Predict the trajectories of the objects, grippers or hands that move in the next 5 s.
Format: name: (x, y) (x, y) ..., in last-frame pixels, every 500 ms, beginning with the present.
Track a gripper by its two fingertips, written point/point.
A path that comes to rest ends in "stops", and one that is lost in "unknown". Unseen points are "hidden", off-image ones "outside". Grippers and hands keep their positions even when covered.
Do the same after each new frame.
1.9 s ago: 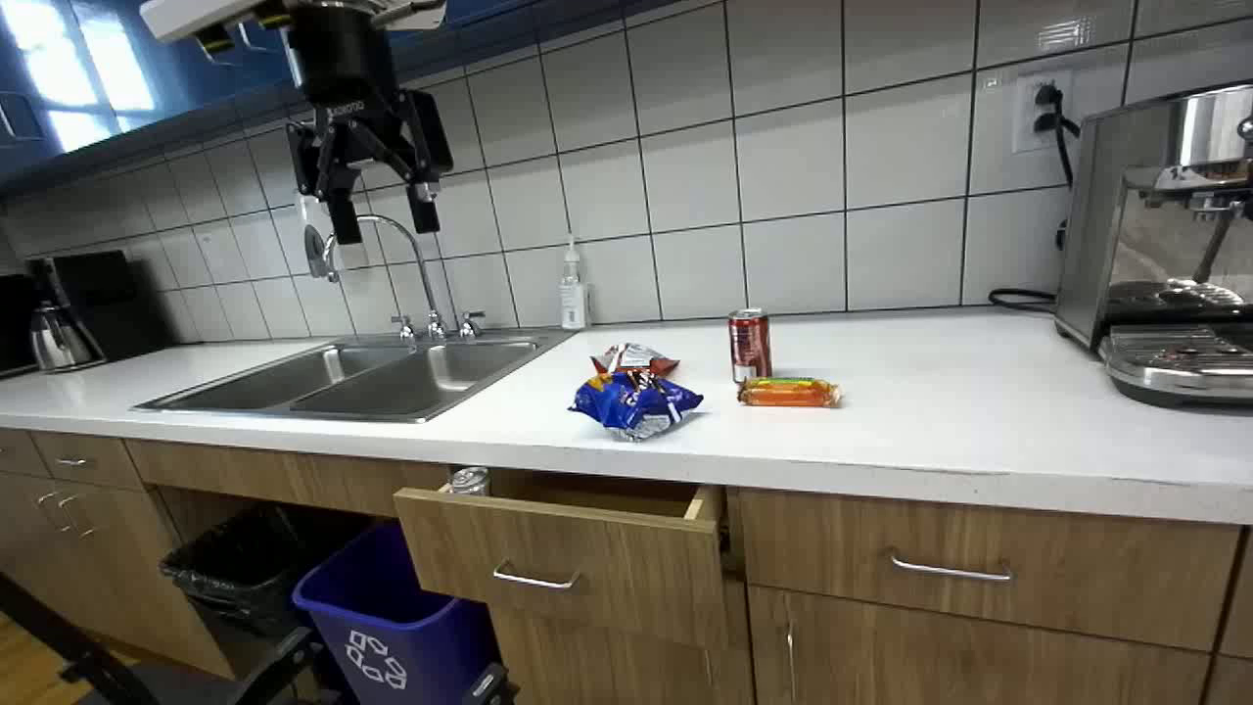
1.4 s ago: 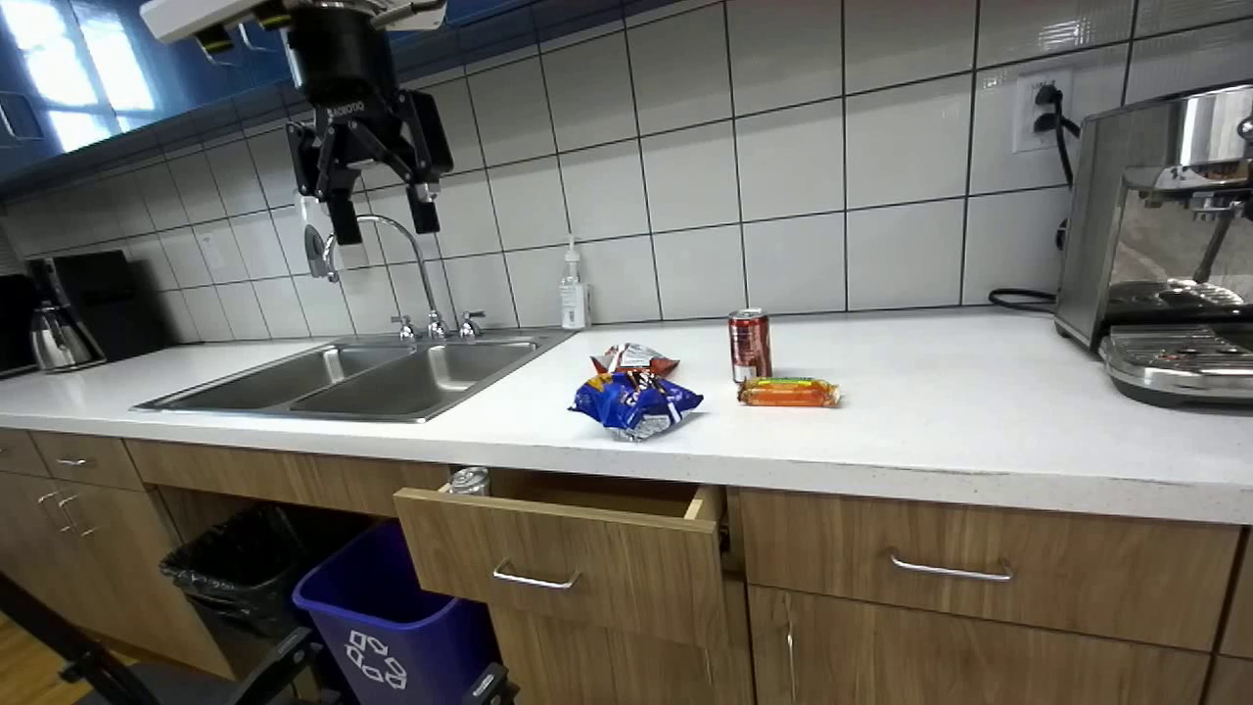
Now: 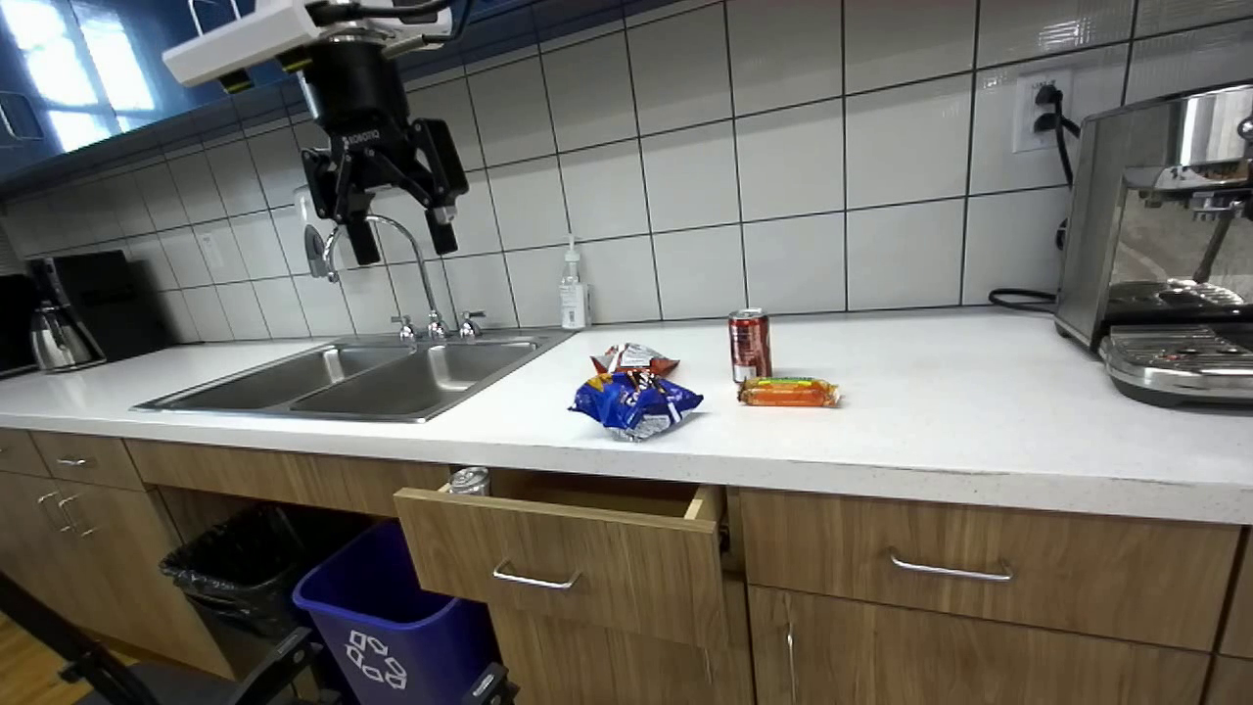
gripper: (450, 252)/(375, 263) (466, 274)/(393, 283) (483, 297)/(413, 303) (493, 323)/(423, 328) (499, 360)/(429, 363) (517, 385)/(447, 391) (533, 413)/(465, 420) (540, 437)/(475, 441) (546, 453)/(483, 458) (561, 462)/(499, 468) (575, 473)/(514, 479)

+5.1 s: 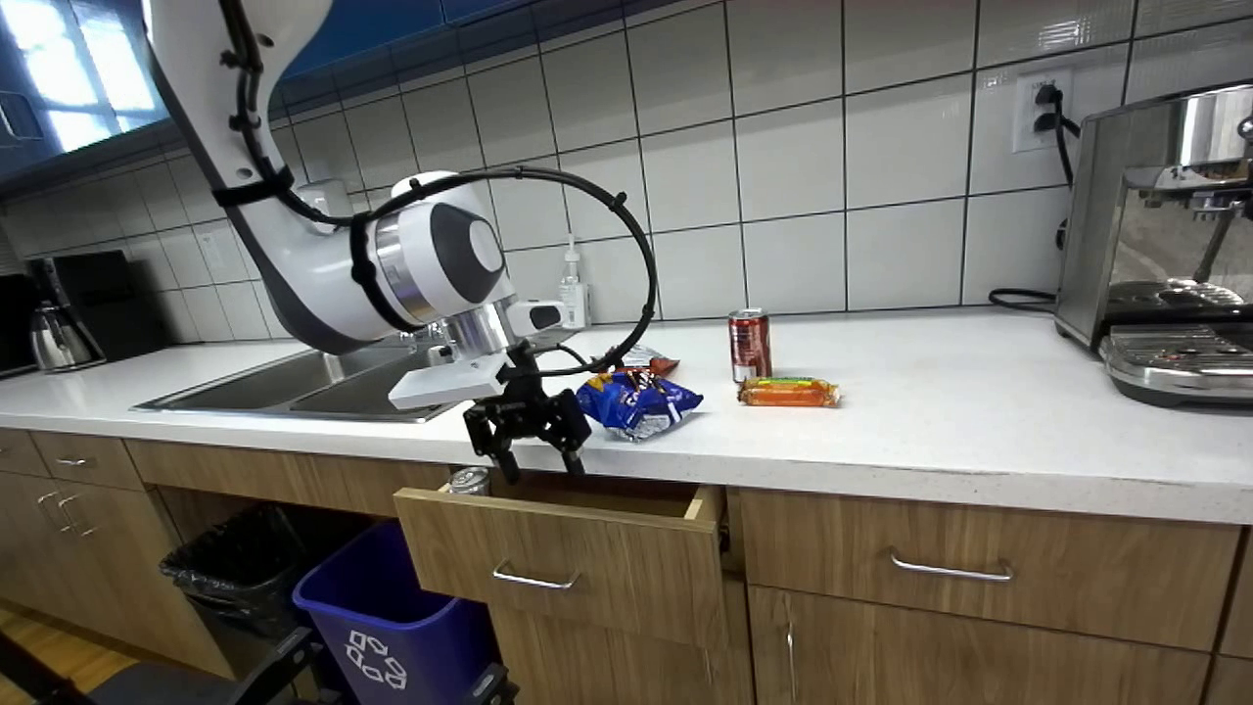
wooden drawer with metal handle: (566, 550) (566, 550) (566, 550) (566, 550) (565, 552) (558, 560) (551, 570) (539, 582) (525, 591) stops
silver soda can: (472, 503) (472, 503) (472, 503) (472, 503) (471, 505) (461, 514) (450, 525) (431, 541) (405, 560) stops
gripper: (576, 476)/(515, 482) (578, 486)/(519, 492) (582, 495)/(523, 501) (582, 501)/(523, 506) (581, 504)/(521, 507) (574, 512)/(513, 516) (561, 528)/(498, 531) (543, 551)/(477, 552) (522, 577)/(452, 577) (521, 578)/(452, 577) (527, 546)/(460, 545)

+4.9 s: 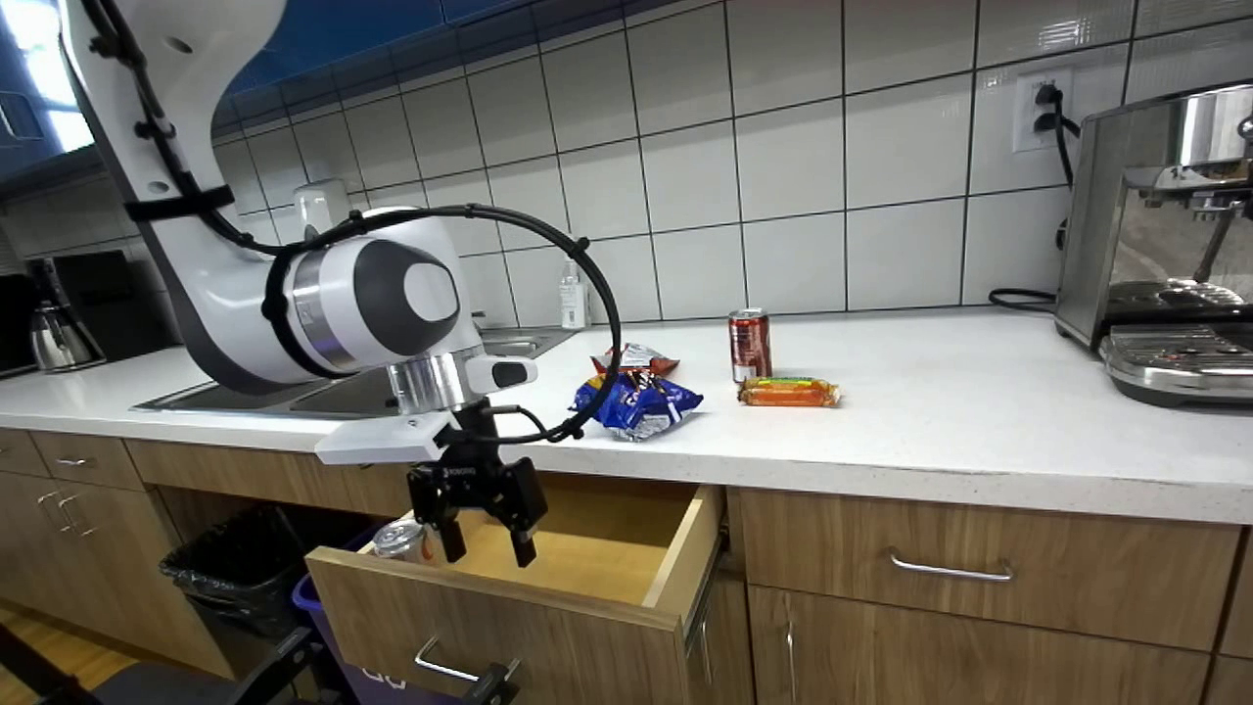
blue chip bag: (636, 403) (636, 403) (636, 403) (636, 403) (636, 403) (636, 403) (636, 403) (636, 403) (633, 403) (628, 407) (609, 434)
gripper: (525, 561)/(458, 560) (532, 494)/(466, 495) (548, 426)/(484, 428) (569, 370)/(509, 371) (611, 319)/(554, 322) (644, 311)/(592, 314) (668, 332)/(619, 332) (677, 365)/(630, 364) (672, 390)/(624, 388) (667, 401)/(619, 399) (656, 418)/(606, 415)

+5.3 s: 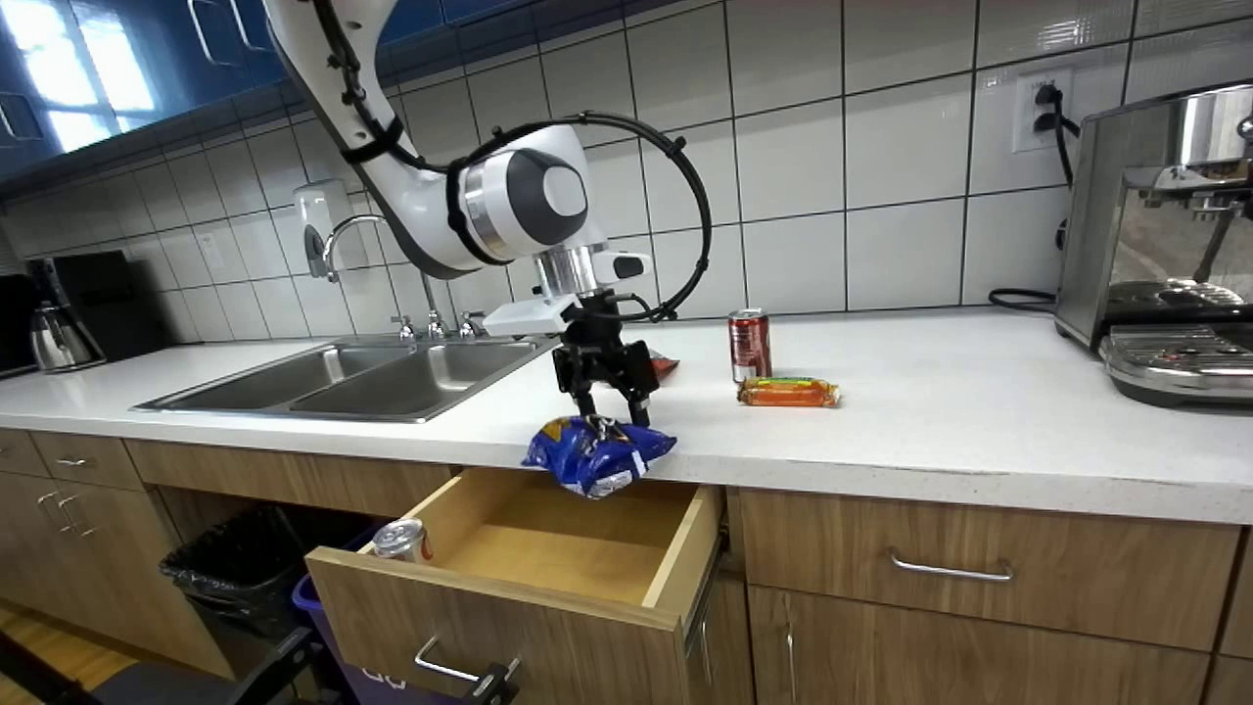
blue chip bag: (597, 452) (603, 561) stops
gripper: (643, 428)/(592, 424) (619, 440)/(564, 437) (609, 424)/(553, 423) (604, 396)/(549, 397) (608, 358)/(554, 362) (622, 333)/(571, 339) (637, 323)/(589, 329) (644, 322)/(599, 327) stops

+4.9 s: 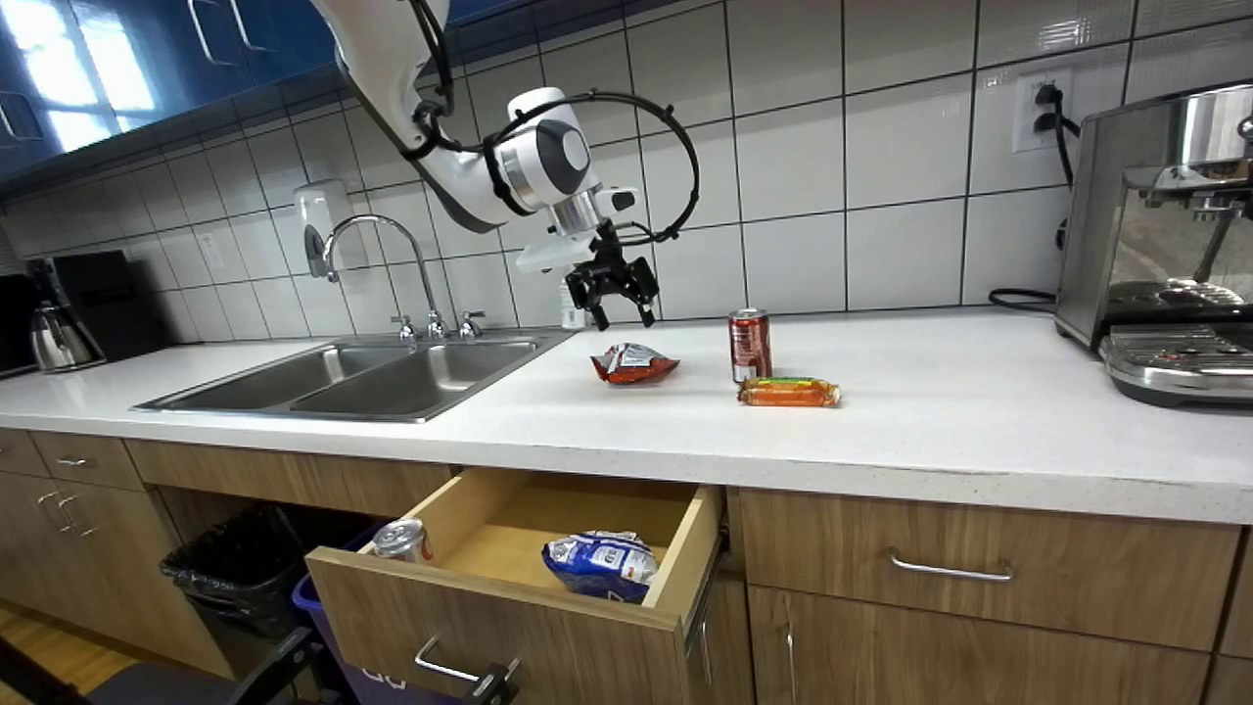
red chip bag: (634, 364) (634, 364) (634, 364) (634, 364) (632, 366) (629, 373) (622, 381) stops
gripper: (650, 324)/(607, 330) (655, 328)/(613, 334) (658, 342)/(616, 346) (655, 350)/(614, 354) (651, 362)/(609, 366) (644, 371)/(599, 375) (630, 383)/(583, 387) (617, 394)/(567, 396) (607, 363)/(558, 367) (612, 344)/(565, 348) (625, 343)/(579, 348)

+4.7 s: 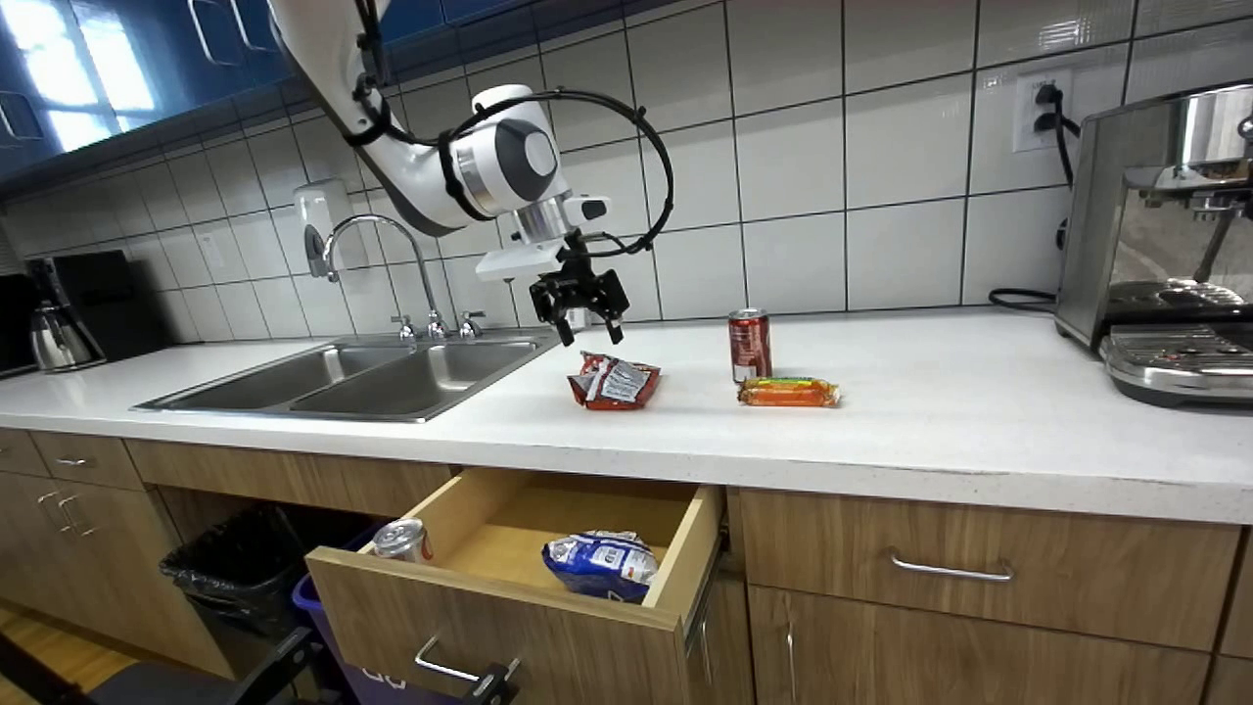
red chip bag: (613, 384) (613, 384) (613, 384) (613, 384) (613, 384) (612, 385) (606, 390) (594, 400) (578, 413) (565, 431) (580, 486)
gripper: (618, 341)/(571, 345) (629, 347)/(585, 351) (637, 358)/(593, 363) (645, 363)/(603, 367) (656, 364)/(613, 369) (660, 373)/(617, 378) (658, 380)/(614, 384) (647, 391)/(601, 395) (634, 403)/(586, 405) (620, 415)/(571, 415) (590, 435)/(542, 432)

